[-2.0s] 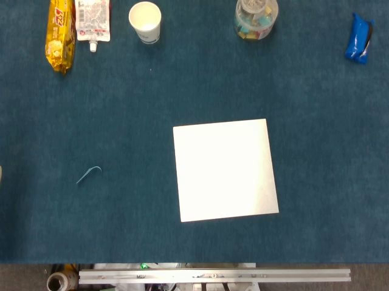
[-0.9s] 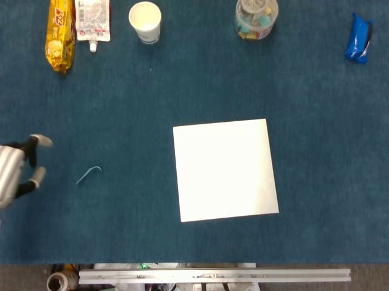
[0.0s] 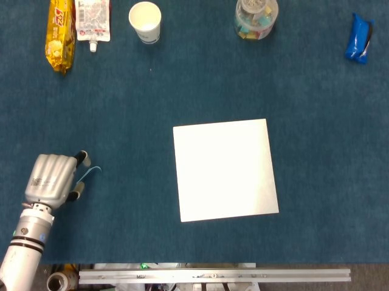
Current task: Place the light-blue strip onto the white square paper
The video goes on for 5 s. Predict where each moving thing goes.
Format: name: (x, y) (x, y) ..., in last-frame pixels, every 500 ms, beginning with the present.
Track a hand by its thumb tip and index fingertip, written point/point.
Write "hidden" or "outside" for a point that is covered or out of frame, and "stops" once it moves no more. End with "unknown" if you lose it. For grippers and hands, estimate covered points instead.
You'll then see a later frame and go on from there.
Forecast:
light-blue strip: (89, 173) (89, 173) (89, 173) (89, 173) (89, 173) (89, 173) (88, 175) (87, 177) (98, 168) (131, 162) (173, 159)
left robot hand: (82, 184)/(88, 164) (87, 180)/(86, 165) (89, 181)/(84, 168) (84, 182)/(81, 170) (84, 182)/(82, 173) (86, 181)/(84, 174) (86, 179)/(84, 174) (86, 178)/(85, 174) (96, 167)/(97, 163) (130, 161)/(131, 157) (169, 158)/(172, 154)

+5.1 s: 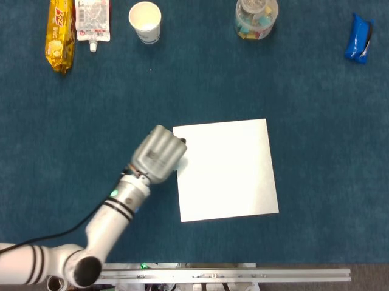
light-blue strip: (178, 159) hidden hidden hidden (197, 151) (197, 152) stops
left robot hand: (174, 158)/(177, 154) (198, 156)/(201, 152) (203, 158)/(206, 154) (207, 164)/(210, 160) (200, 167)/(204, 163) (198, 171)/(202, 167) (196, 171)/(201, 166) (192, 169)/(199, 156) (164, 161)/(178, 138) (132, 154)/(147, 126) (106, 147)/(118, 118)

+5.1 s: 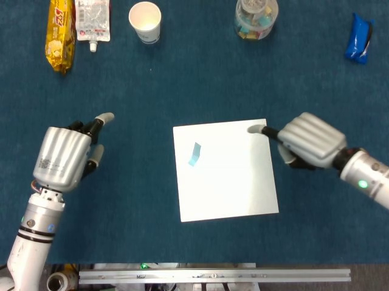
left robot hand: (100, 146)/(112, 116) (97, 148)/(108, 115) (97, 150)/(108, 116) (97, 151)/(109, 116) (95, 150)/(108, 116) (93, 150)/(104, 116) (92, 150)/(103, 116) (93, 150)/(104, 116) (93, 150)/(105, 116) (93, 151)/(104, 117) (90, 150)/(101, 117)
right robot hand: (280, 147)/(249, 130) (247, 158)/(215, 139) (236, 166)/(206, 149) (232, 174)/(203, 159) (226, 175)/(200, 160) (219, 177)/(193, 162) (217, 176)/(191, 161) (220, 174)/(194, 158) (222, 175)/(195, 159) (219, 177)/(193, 161) (215, 179)/(189, 162)

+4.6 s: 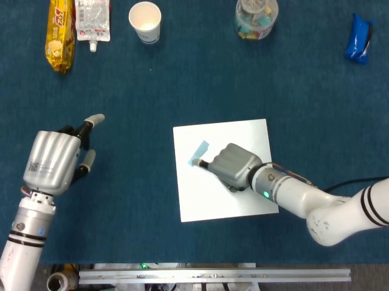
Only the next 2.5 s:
left robot hand: (92, 151)/(103, 117) (89, 150)/(100, 116) (91, 152)/(102, 117) (87, 149)/(98, 114) (64, 137)/(70, 99) (36, 140)/(38, 97)
right robot hand: (219, 178)/(193, 162) (214, 179)/(188, 162) (218, 181)/(191, 165) (226, 165)/(198, 145) (316, 135)/(298, 82) outside

